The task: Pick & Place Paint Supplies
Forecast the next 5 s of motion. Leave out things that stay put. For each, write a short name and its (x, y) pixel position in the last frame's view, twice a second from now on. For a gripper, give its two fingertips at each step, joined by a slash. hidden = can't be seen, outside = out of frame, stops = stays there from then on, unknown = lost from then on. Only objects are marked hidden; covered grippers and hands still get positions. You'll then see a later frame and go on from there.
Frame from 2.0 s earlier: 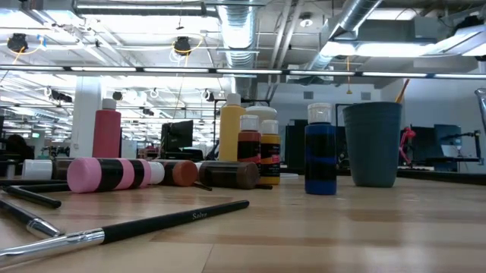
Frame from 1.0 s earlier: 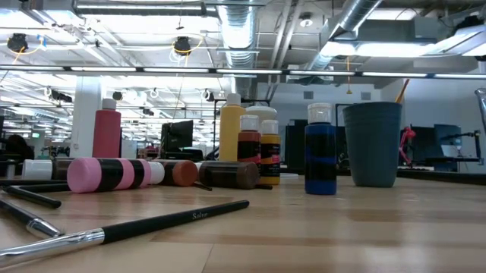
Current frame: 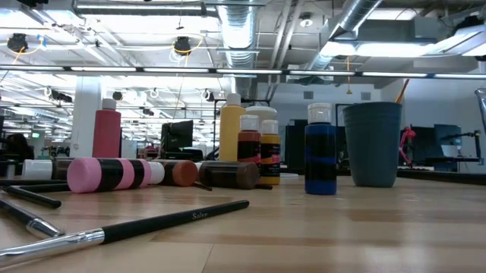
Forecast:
thin black paintbrush: hidden hidden hidden hidden hidden hidden (298, 23) (346, 54) (348, 55) hidden hidden
robot's right gripper: outside outside outside outside outside outside outside (343, 26)/(343, 26) outside outside outside

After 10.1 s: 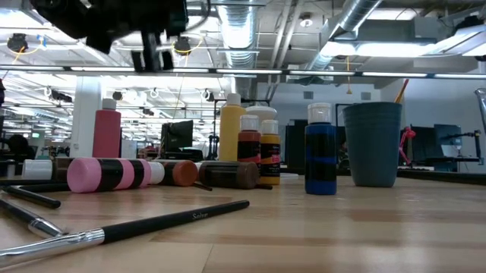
thin black paintbrush: hidden hidden hidden (218, 23) (223, 19) (228, 15) (230, 14) (228, 14) (234, 12) (283, 38) (343, 72)
robot's left gripper: outside (198, 16)/(198, 15) outside (235, 21)/(235, 21) (244, 6)/(244, 6) (245, 4)/(244, 3) (244, 6)/(244, 5) (244, 6)/(244, 5) (242, 5)/outside outside outside
robot's right gripper: outside outside outside outside outside outside outside outside outside outside (337, 35)/(337, 35)

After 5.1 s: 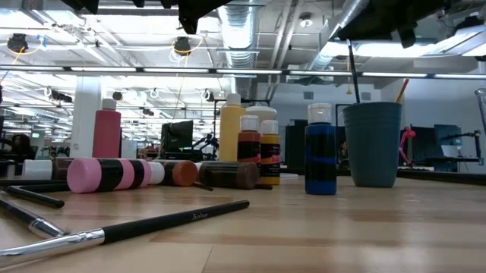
thin black paintbrush: (355, 79) (368, 94) (369, 96) (364, 111) hidden hidden hidden hidden hidden hidden hidden
robot's right gripper: (340, 36)/(340, 36) (346, 52)/(346, 52) (347, 52)/(347, 52) (345, 50)/(350, 55) (340, 33)/(349, 45) outside outside outside outside outside outside

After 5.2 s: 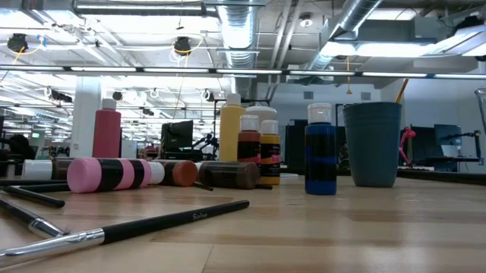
robot's left gripper: outside outside (171, 5)/outside outside (158, 2)/outside (156, 9)/outside (152, 7)/outside stops
robot's right gripper: outside (292, 18)/(291, 28) outside/(318, 5) (338, 22)/(340, 27) (346, 37)/(343, 51) (325, 69)/(317, 78) (319, 92)/(309, 102) (317, 106)/(307, 114) (321, 127)/(311, 131) stops

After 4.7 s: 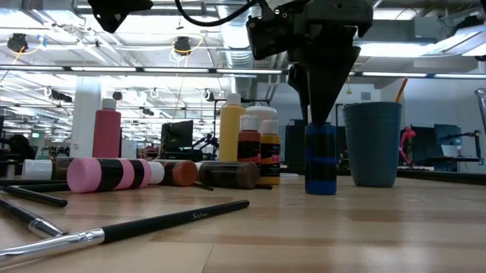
blue paint bottle: (320, 151) (322, 151) (323, 151) (323, 151) (323, 151) (321, 144) (328, 63) hidden hidden hidden hidden
robot's left gripper: (152, 5)/outside (152, 5)/outside (152, 5)/outside (152, 5)/outside (152, 5)/outside (152, 5)/outside (152, 5)/outside (152, 5)/outside (153, 5)/outside (161, 2)/outside outside
robot's right gripper: (313, 127)/(306, 131) (318, 141)/(311, 143) (329, 151)/(320, 152) (323, 151)/(315, 152) (325, 151)/(320, 152) (325, 147)/(320, 149) (337, 54)/(332, 64) outside outside outside outside

